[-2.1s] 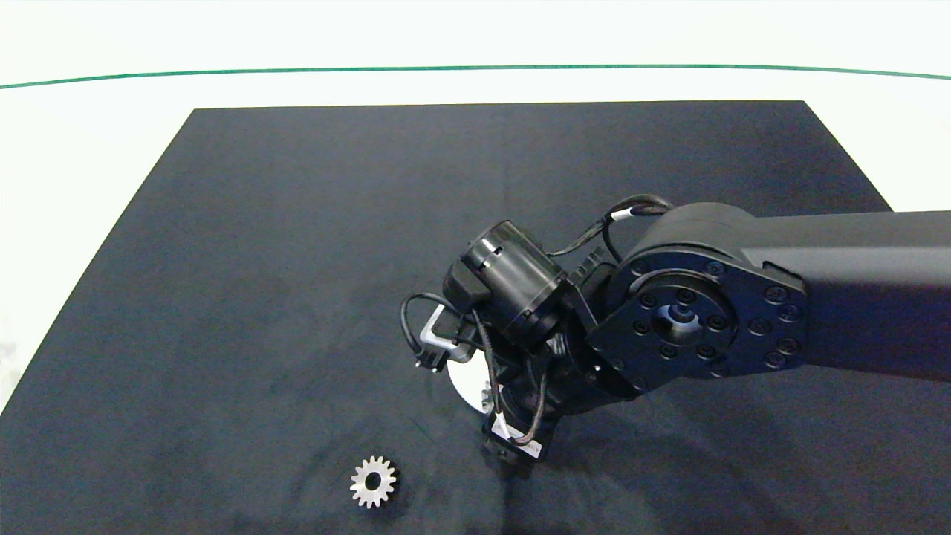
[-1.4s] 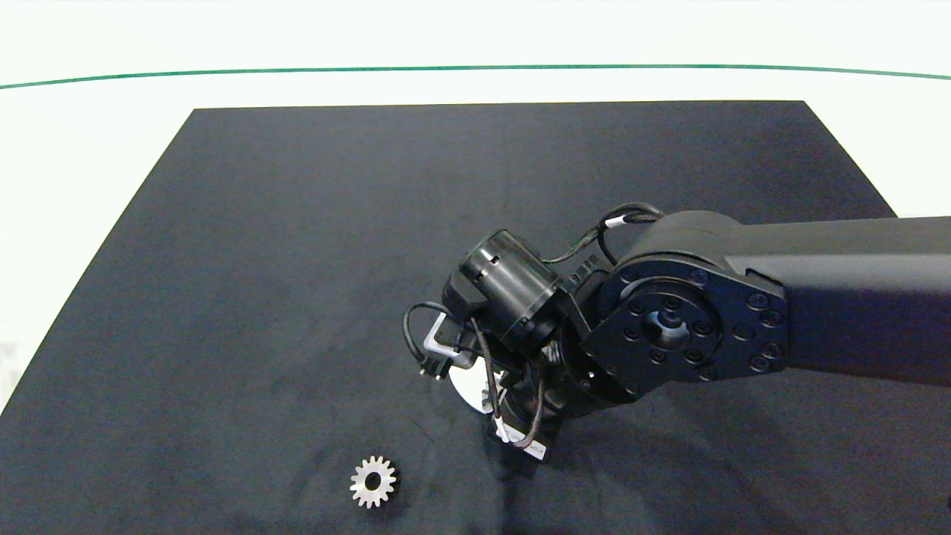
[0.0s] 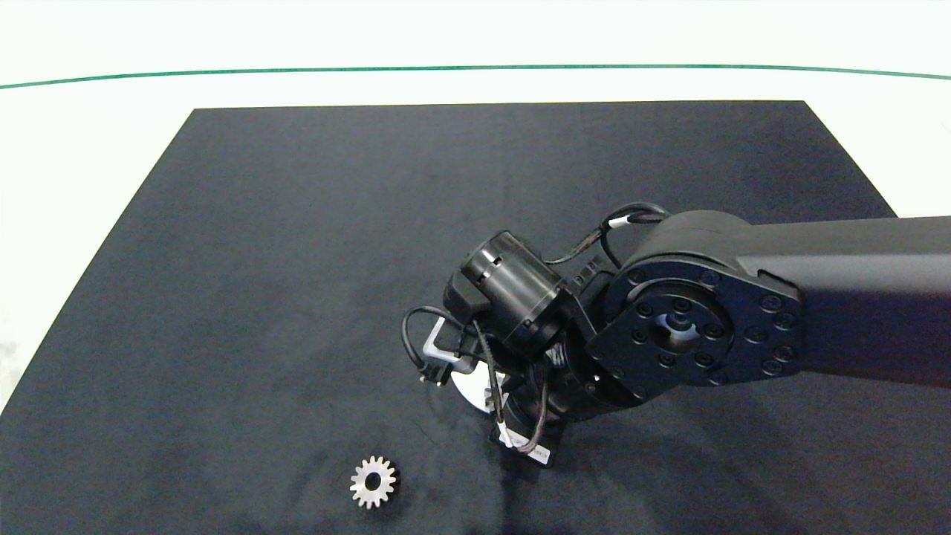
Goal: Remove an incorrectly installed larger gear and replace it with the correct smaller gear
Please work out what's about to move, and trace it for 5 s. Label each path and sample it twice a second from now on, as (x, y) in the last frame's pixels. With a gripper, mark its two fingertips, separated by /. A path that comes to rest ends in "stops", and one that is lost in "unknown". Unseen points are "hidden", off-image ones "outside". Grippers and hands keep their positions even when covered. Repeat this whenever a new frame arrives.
larger silver gear: (508, 398) (514, 393) (574, 412) (659, 449) (679, 474) stops
right gripper: (499, 416)/(513, 380) (505, 412)/(518, 375) (563, 434)/(578, 392) (648, 474)/(663, 428) (666, 498)/(685, 453) (666, 498)/(691, 452) (666, 498)/(697, 451) (686, 471)/(714, 431) (747, 389)/(753, 375) (764, 354)/(764, 347) (770, 345)/(770, 339)
left gripper: outside outside outside outside outside outside outside outside (257, 438)/(259, 429) (316, 470)/(318, 461) (382, 486)/(382, 477)

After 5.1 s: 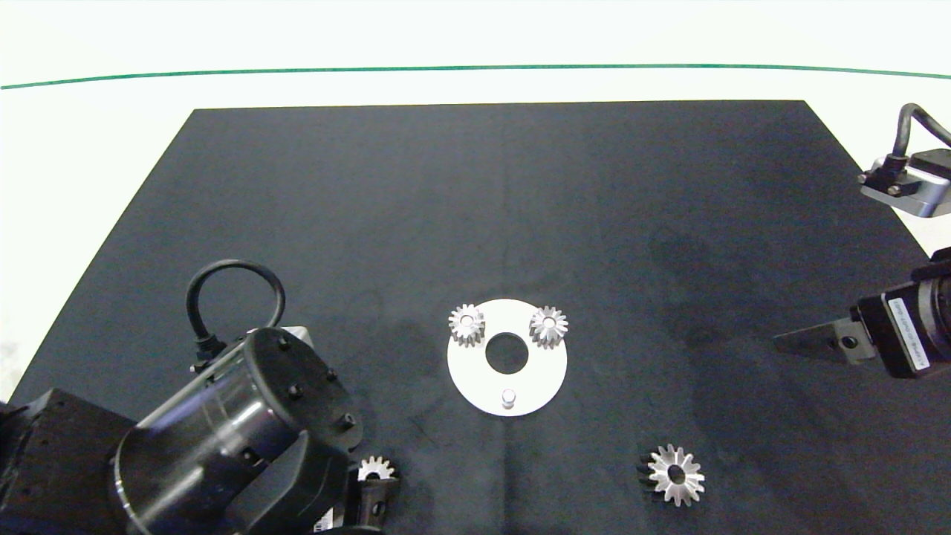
left gripper: (398, 486)/(397, 477) (411, 491)/(400, 468) (398, 500)/(386, 456) (389, 503)/(379, 454) (383, 504)/(376, 454) (379, 505)/(373, 455) (377, 506)/(371, 456) stops

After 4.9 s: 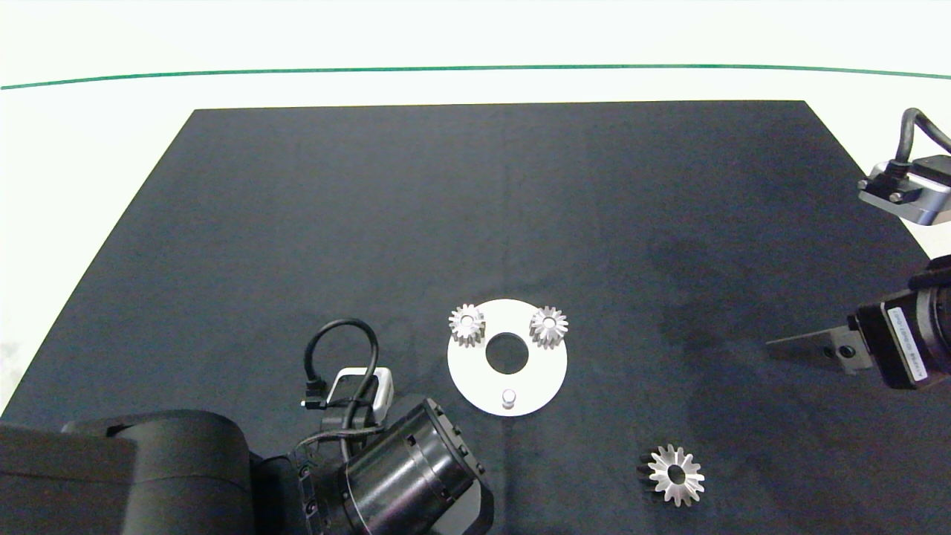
right gripper: (765, 348)/(765, 342) (763, 348)/(763, 342) (764, 345)/(764, 339) (768, 344)/(768, 338) (788, 337)/(788, 331) (851, 317)/(850, 308) outside outside outside outside outside
left gripper: (376, 501)/(370, 462) (376, 501)/(370, 462) (374, 498)/(369, 459) (369, 489)/(363, 450) (422, 445)/(416, 407) (488, 401)/(482, 363) (495, 405)/(491, 367) (503, 409)/(499, 372) (510, 412)/(507, 376) stops

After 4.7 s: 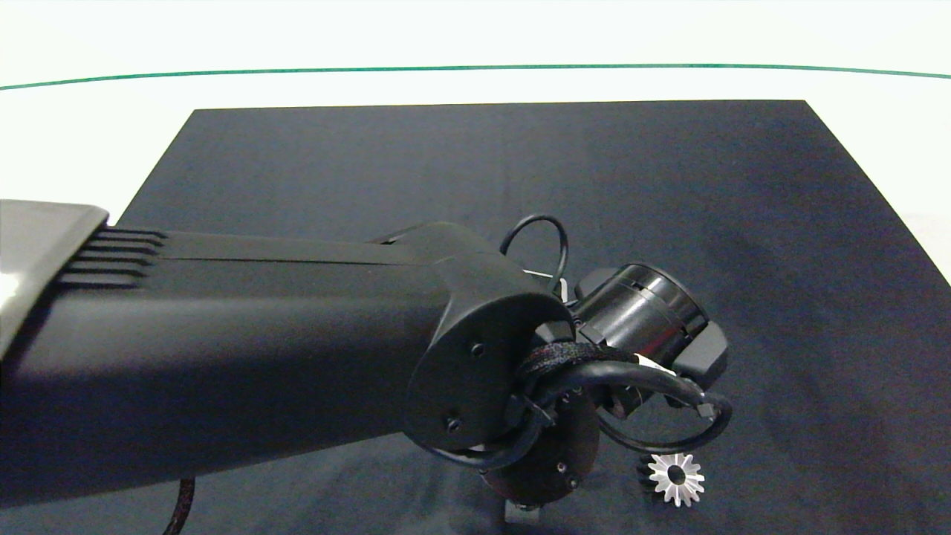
right gripper: outside outside outside outside outside outside outside outside (905, 307)/(905, 299) (896, 310)/(895, 303) (887, 314)/(885, 307)
left gripper: (510, 415)/(507, 379) (510, 412)/(507, 376) (510, 414)/(507, 378) (510, 416)/(507, 377) (511, 419)/(507, 375) (509, 421)/(505, 373) (503, 421)/(499, 372) (356, 389)/(355, 357) (180, 349)/(181, 338) (149, 332)/(149, 321) (117, 315)/(117, 305)

